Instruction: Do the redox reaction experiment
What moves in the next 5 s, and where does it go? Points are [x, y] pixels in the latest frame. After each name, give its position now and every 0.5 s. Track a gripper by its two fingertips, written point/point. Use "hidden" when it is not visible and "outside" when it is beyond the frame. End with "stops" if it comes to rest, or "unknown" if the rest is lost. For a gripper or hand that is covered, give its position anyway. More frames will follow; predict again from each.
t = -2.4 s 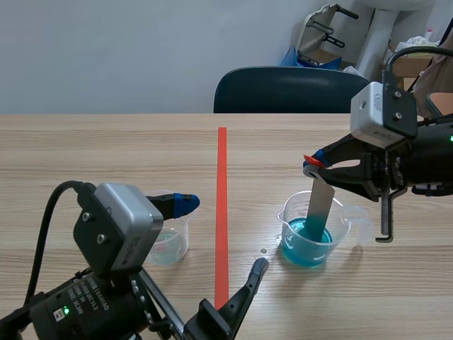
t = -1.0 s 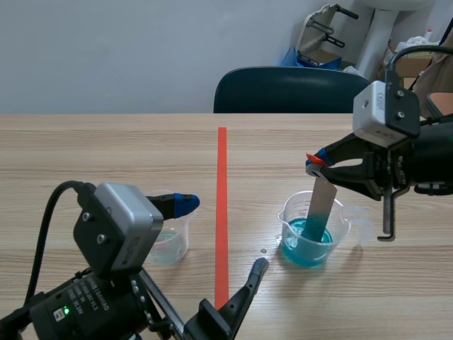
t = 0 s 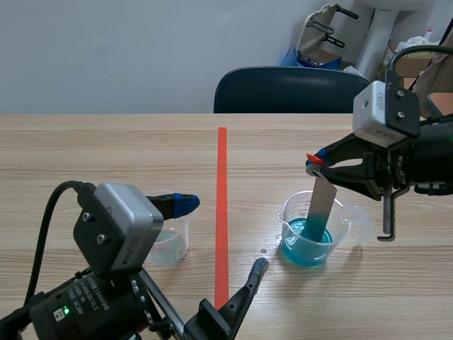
metal strip with red tab: [320, 200] [320, 200] [320, 200] [320, 200] [322, 197] [326, 192] [329, 184] [331, 163] [336, 145] [339, 139] [340, 136]
robot's right gripper: [312, 165]/[312, 164] [312, 165]/[312, 164] [312, 165]/[312, 164] [312, 165]/[312, 164] [312, 165]/[312, 164] [311, 163]/[311, 162] [323, 139]/[323, 138] [325, 110]/[325, 109] [334, 93]/[334, 91] [339, 80]/[339, 79] [339, 80]/[339, 79]

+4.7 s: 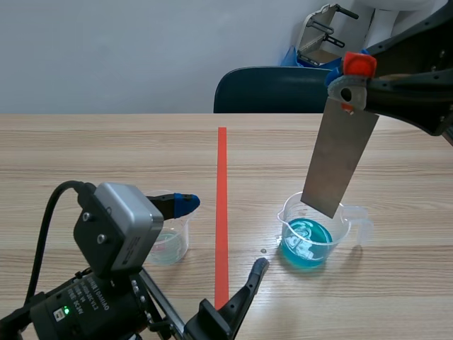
robot's left gripper: [189, 202]/[250, 251] [189, 202]/[250, 251] [189, 202]/[250, 251] [189, 202]/[250, 251] [189, 202]/[250, 251] [189, 202]/[250, 251] [189, 202]/[250, 251] [189, 202]/[250, 251] [223, 194]/[223, 194] [253, 190]/[253, 190] [262, 191]/[262, 191]

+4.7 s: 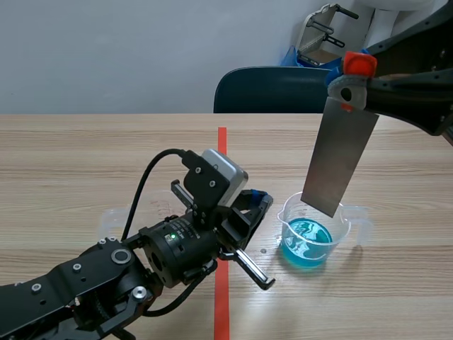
robot's left gripper: [260, 193]/[260, 193] [264, 191]/[264, 191] [192, 212]/[192, 212] [99, 262]/[99, 262] [8, 272]/[15, 275] outside/[44, 279] outside/[46, 281] stops

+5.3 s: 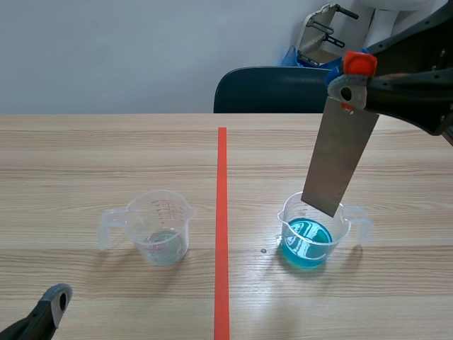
metal strip with red tab: [340, 136] [340, 136] [330, 126] [320, 117] [295, 107] [213, 99] [175, 105] [148, 116] [120, 126] [115, 128] [116, 127]
robot's right gripper: [339, 80]/[339, 79] [339, 80]/[339, 79] [339, 80]/[339, 79] [338, 79]/[338, 77] [294, 42]/[294, 40] [196, 36]/[196, 35] [87, 51]/[87, 50] [74, 71]/[74, 70] stops

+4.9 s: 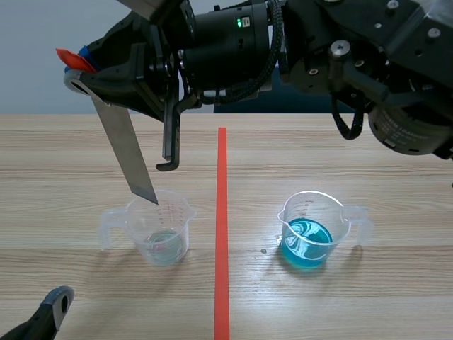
metal strip with red tab: [115, 127] [116, 127] [116, 127] [116, 127] [116, 127] [123, 141] [134, 168] [144, 199] [151, 223] [152, 224] [154, 247]
robot's right gripper: [74, 71]/[74, 70] [74, 71]/[74, 70] [74, 71]/[74, 70] [74, 71]/[74, 70] [74, 71]/[74, 70] [82, 82]/[82, 81] [106, 135]/[107, 134] [107, 185]/[107, 184] [120, 207]/[120, 206] [123, 211]/[120, 203] [138, 249]/[110, 167]

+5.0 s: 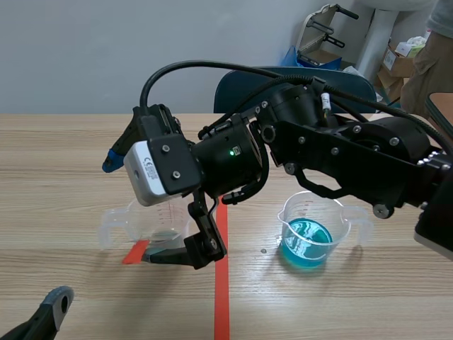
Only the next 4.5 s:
robot's left gripper: outside/[48, 284] outside/[48, 284] outside/[48, 284] outside/[48, 284] outside/[48, 284] outside/[48, 284] outside/[48, 284] outside/[48, 284] outside/[48, 284] outside/[18, 267]
robot's right gripper: [138, 249]/[110, 167] [138, 249]/[110, 167] [138, 249]/[110, 167] [138, 249]/[110, 167] [138, 249]/[110, 167] [138, 249]/[110, 167] [138, 249]/[110, 167] [138, 249]/[110, 167] [138, 265]/[111, 182] [202, 258]/[198, 164]

